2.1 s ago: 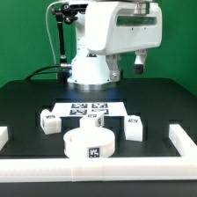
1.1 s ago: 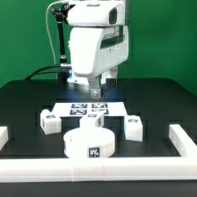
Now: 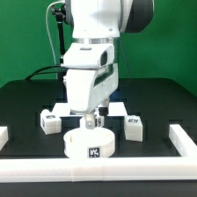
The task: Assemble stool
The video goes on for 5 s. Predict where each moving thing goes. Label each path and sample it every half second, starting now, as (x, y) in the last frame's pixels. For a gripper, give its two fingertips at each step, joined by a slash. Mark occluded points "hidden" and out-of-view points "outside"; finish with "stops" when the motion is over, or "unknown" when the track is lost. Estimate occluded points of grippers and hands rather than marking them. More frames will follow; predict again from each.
round white stool seat: (89, 143) (89, 143) (90, 143) (89, 144) (92, 145) (115, 147) (141, 149) (156, 150) stops
gripper: (92, 127)/(102, 117) (90, 142)/(100, 130) (91, 141)/(100, 132) (95, 137)/(96, 136) (96, 137)/(96, 136) (118, 139)/(119, 139) (148, 143)/(148, 142) (158, 143)/(158, 142) (157, 142)/(160, 135) (145, 125)/(151, 115) (123, 121)/(133, 112)

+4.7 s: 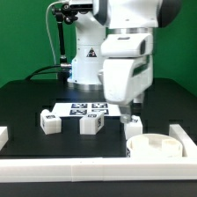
gripper: (127, 121)/(136, 112) (122, 121)/(132, 112) (116, 120)/(144, 115) (117, 119)/(149, 116) (118, 118)/(151, 117) (114, 118)/(146, 117) (114, 118)/(145, 118) (114, 121)/(144, 122) (119, 130)/(149, 130) (119, 132)/(148, 132) (127, 132)/(142, 132)

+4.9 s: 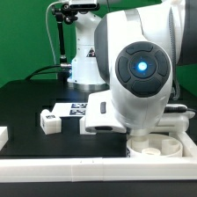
white stool leg: (135, 127) (137, 122) (141, 115) (145, 109) (151, 106) (156, 104) (159, 108) (157, 113) (160, 117) (165, 120) (156, 120)
gripper: (126, 132)/(141, 132) (129, 126)/(144, 126) (132, 110)/(148, 109) (134, 111)/(151, 110) (140, 102)/(160, 101) (144, 101)/(164, 99) (148, 104)/(168, 102) (147, 109)/(167, 108) (153, 113)/(172, 112) (157, 113)/(176, 112) (147, 112)/(165, 112)

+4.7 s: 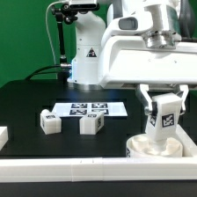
white stool leg: (163, 120) (151, 119) (154, 123) (155, 127) (155, 132) stops
gripper: (155, 113)/(174, 113) (145, 112)/(163, 112) (149, 115)/(167, 116) (149, 122)/(166, 122) (149, 126)/(166, 126) (140, 127)/(173, 127) (144, 108)/(178, 109) (143, 108)/(178, 108) (148, 114)/(181, 111) (149, 114)/(178, 109) (150, 118)/(166, 110)

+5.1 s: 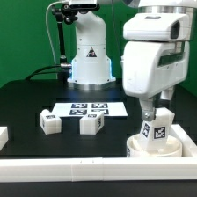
round white stool seat: (154, 149) (154, 149) (153, 149) (151, 149) (148, 149) (147, 149) (147, 149) (149, 148) (150, 149) (154, 149) (156, 150)
white stool leg: (156, 131) (156, 132) (154, 132) (150, 131) (145, 131) (143, 131) (143, 131) (144, 131) (143, 132) (146, 133) (156, 134)
gripper: (151, 118)/(162, 110) (162, 119)/(154, 109) (161, 125)/(148, 113) (156, 122)/(150, 116) (142, 122)/(144, 116) (136, 121)/(145, 116) (132, 120)/(148, 117) (134, 119)/(153, 119) (135, 118)/(155, 121) (140, 118)/(157, 122) (153, 119)/(164, 123)

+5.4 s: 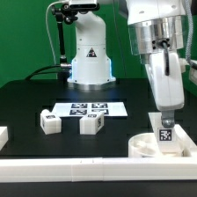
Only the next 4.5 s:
gripper: (165, 119)/(168, 125) (171, 120)/(169, 126) (170, 112)/(169, 122) (166, 106)/(174, 114) (167, 98)/outside (159, 101)/outside (158, 104)/outside (159, 106)/(191, 99) (160, 112)/(182, 104) (166, 122)/(178, 112)

